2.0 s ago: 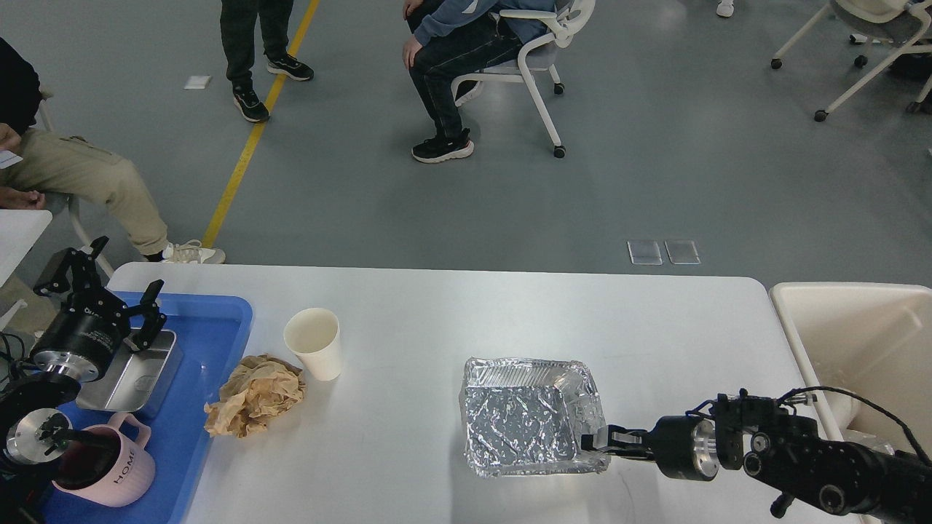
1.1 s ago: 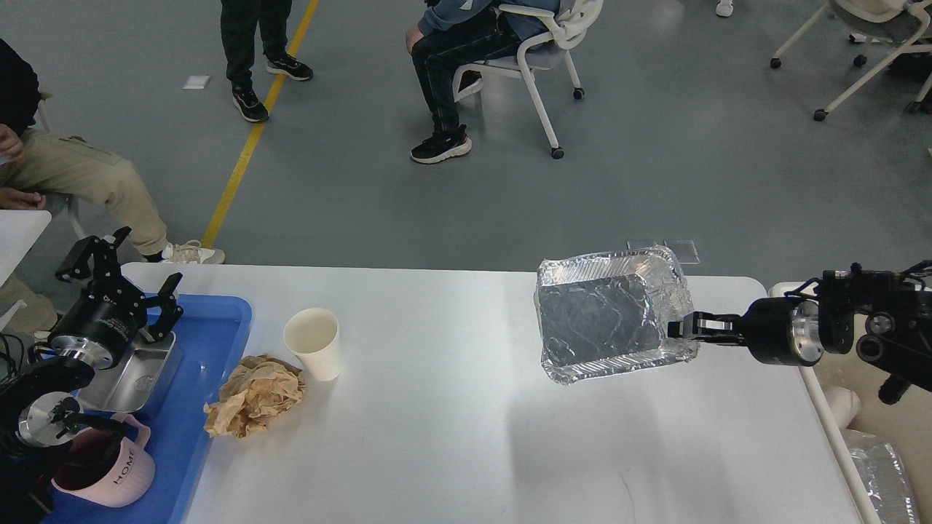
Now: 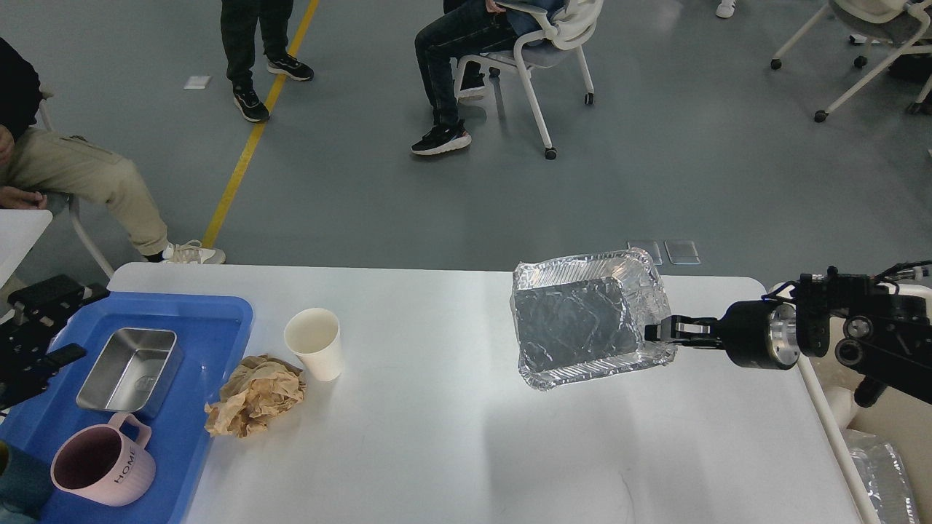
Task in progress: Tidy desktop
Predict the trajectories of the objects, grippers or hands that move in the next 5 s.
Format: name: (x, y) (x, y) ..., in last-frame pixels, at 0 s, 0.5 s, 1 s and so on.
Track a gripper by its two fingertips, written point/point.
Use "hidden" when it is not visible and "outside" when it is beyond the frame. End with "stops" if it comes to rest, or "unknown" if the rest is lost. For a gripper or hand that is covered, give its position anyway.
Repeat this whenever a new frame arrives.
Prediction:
aluminum foil tray: (593, 317) (586, 333) (599, 341) (599, 344) (594, 340) (594, 336) (597, 336) (600, 337) stops
white paper cup: (315, 344) (315, 344) (315, 344) (315, 344) (315, 344) (315, 344) (315, 344) (316, 345) (311, 340) (320, 330) (326, 323)
robot's left gripper: (106, 289)/(86, 344) (13, 287)/outside (8, 266)/outside (33, 253)/outside (161, 278)/(103, 273) (290, 292)/(248, 259) (305, 317)/(268, 280) (320, 327)/(286, 290) (292, 338)/(289, 334) (290, 340)/(290, 340) (284, 318)/(284, 318)
robot's right gripper: (641, 330)/(641, 330) (640, 342)/(640, 342) (644, 355)/(644, 355) (647, 357)/(647, 357) (642, 352)/(642, 352) (641, 347)/(641, 347) (644, 346)/(644, 346) (647, 348)/(647, 348) (648, 353)/(648, 353) stops

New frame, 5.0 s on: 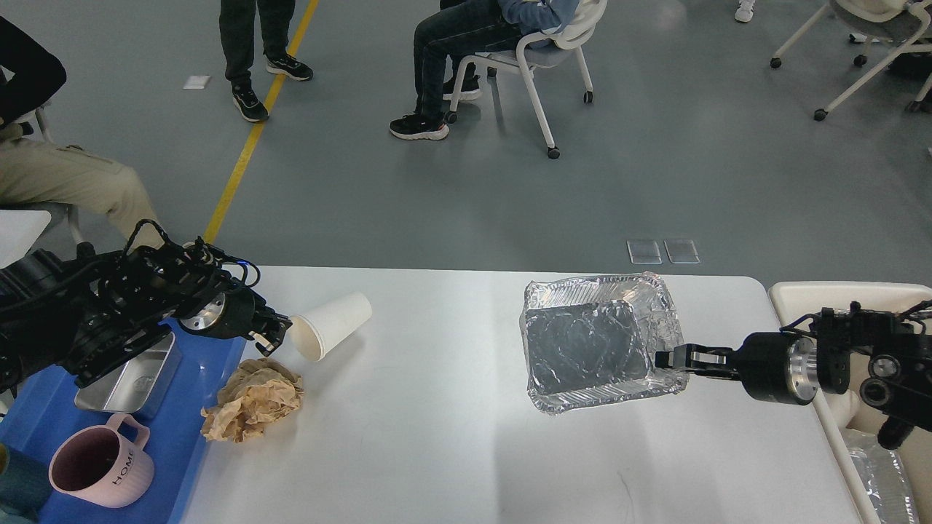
white paper cup: (329, 326) (265, 270) (196, 186) (170, 128) (343, 134) (523, 222) (610, 317) (601, 347) (623, 364) stops
robot's left gripper: (287, 320)/(287, 320) (217, 283)/(217, 283) (134, 184)/(134, 184) (144, 168)/(144, 168) (319, 146)/(319, 146) (541, 219)/(541, 219) (549, 298)/(549, 297) (552, 313)/(538, 274) (447, 218)/(403, 185) (269, 179)/(225, 194) (166, 266)/(119, 292)

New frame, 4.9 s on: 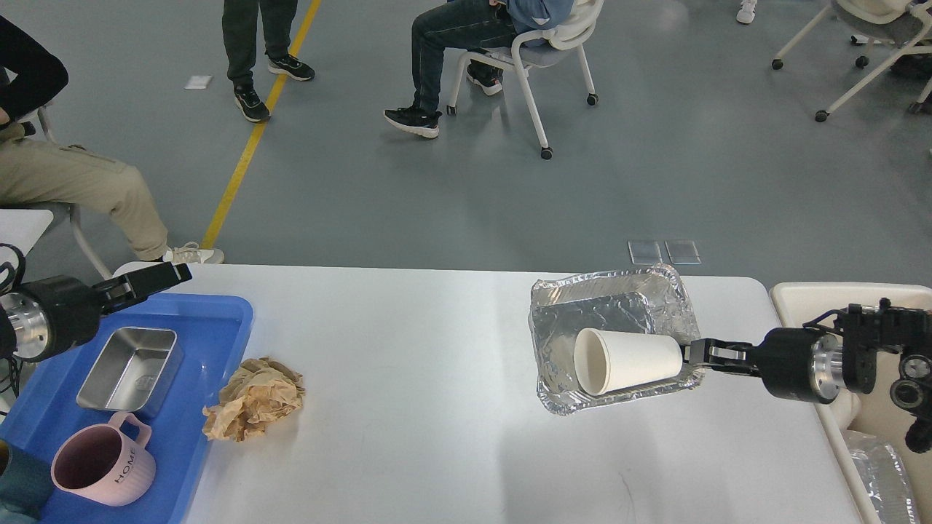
crumpled brown paper: (253, 399) (253, 399) (253, 399) (253, 399) (253, 399) (253, 399) (253, 399) (259, 401) (269, 405) (272, 399) (193, 299)
robot's left gripper: (182, 268)/(132, 290) (63, 242)/(40, 293) outside outside (93, 289)/(26, 292) (212, 351)/(157, 339) (254, 385)/(203, 369) (278, 374)/(231, 362) (270, 382)/(270, 382) (269, 378)/(269, 378) (169, 281)/(168, 281)

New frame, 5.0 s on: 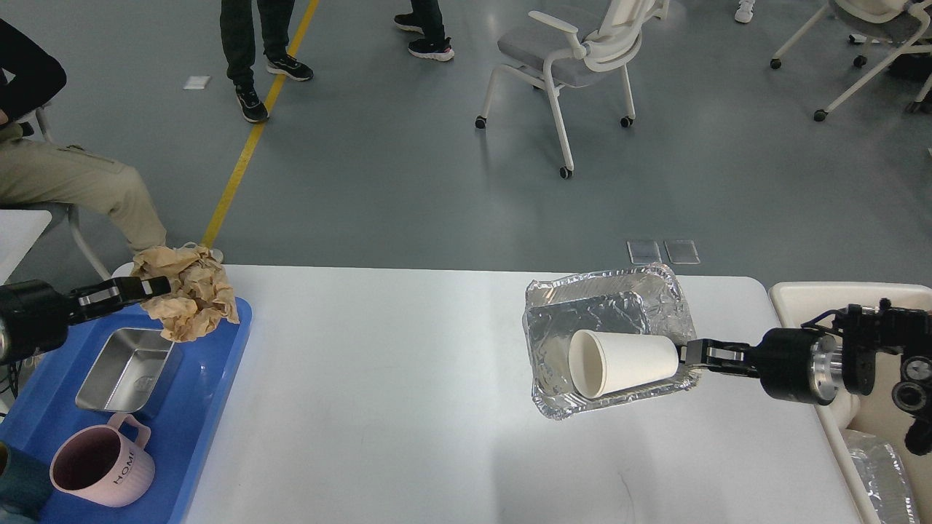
aluminum foil tray: (610, 339) (616, 339) (622, 335) (619, 338) (616, 336) (616, 335) (615, 334) (600, 345) (576, 353) (569, 344) (577, 332)
white paper cup: (622, 362) (628, 361) (632, 357) (630, 359) (628, 358) (627, 356) (625, 356) (613, 368) (589, 373) (582, 364) (589, 352)
crumpled brown paper: (186, 291) (116, 280) (66, 295) (91, 214) (177, 210) (340, 183) (532, 195) (605, 224) (632, 250) (641, 268) (629, 279)
robot's left gripper: (160, 275)/(160, 275) (85, 283)/(84, 284) (34, 296)/(34, 297) (64, 196)/(64, 196) (185, 186)/(183, 185) (380, 149)/(377, 147) (553, 162)/(551, 158) (616, 202)/(614, 197) (643, 225)/(638, 216) (658, 250)/(647, 230) (674, 271)/(633, 208)
robot's right gripper: (660, 350)/(660, 350) (666, 349)/(666, 349) (672, 346)/(672, 346) (668, 348)/(668, 348) (668, 343)/(668, 343) (667, 342)/(667, 342) (665, 343)/(665, 343) (649, 353)/(649, 353) (620, 357)/(620, 357) (619, 345)/(619, 345) (626, 338)/(626, 338)

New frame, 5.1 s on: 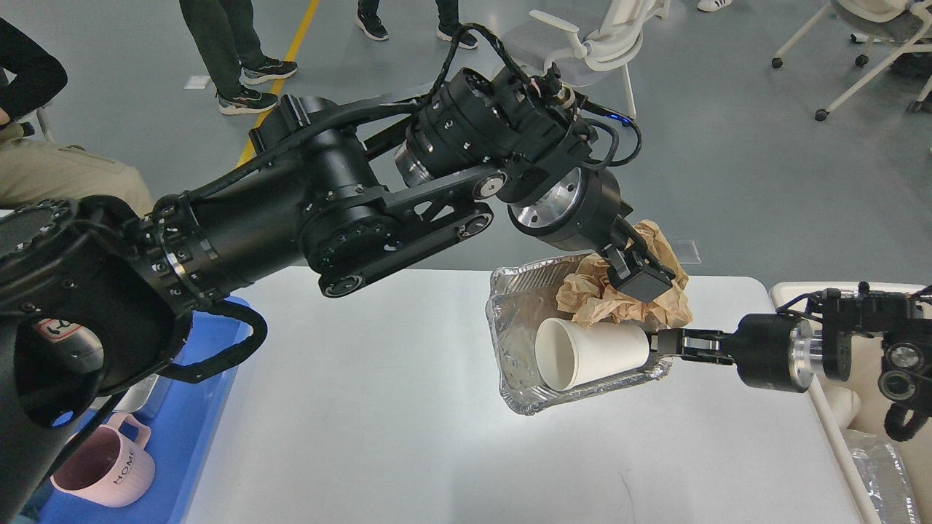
aluminum foil tray: (578, 330) (593, 329) (594, 332) (605, 331) (619, 329) (676, 310) (750, 285) (852, 281) (928, 340) (931, 382) (904, 446)
white paper cup: (590, 351) (603, 351) (606, 354) (616, 354) (630, 352) (681, 333) (749, 309) (852, 304) (927, 361) (931, 401) hidden
crumpled brown paper: (628, 281) (641, 282) (642, 284) (654, 285) (668, 285) (731, 279) (816, 272) (922, 284) hidden hidden (894, 508)
robot's left gripper: (674, 271)/(633, 208) (597, 178)/(548, 133) (350, 110)/(305, 111) (100, 90)/(123, 146) (5, 161)/(83, 210) (44, 221)/(126, 254) (50, 224)/(130, 258) (51, 233)/(130, 266) (50, 240)/(129, 273) stops
robot's right gripper: (628, 338)/(628, 338) (642, 339)/(642, 339) (644, 341)/(644, 341) (651, 345)/(651, 345) (670, 340)/(670, 340) (697, 336)/(697, 336) (771, 331)/(771, 331) (893, 347)/(893, 347) outside outside outside

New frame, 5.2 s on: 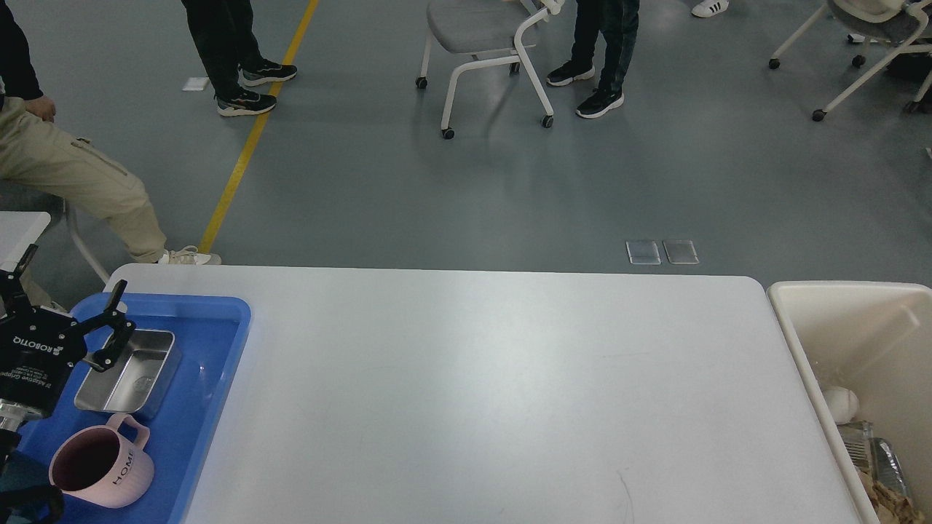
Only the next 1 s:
robot's right gripper: outside (801, 227)/(792, 282) (712, 151)/(664, 204)

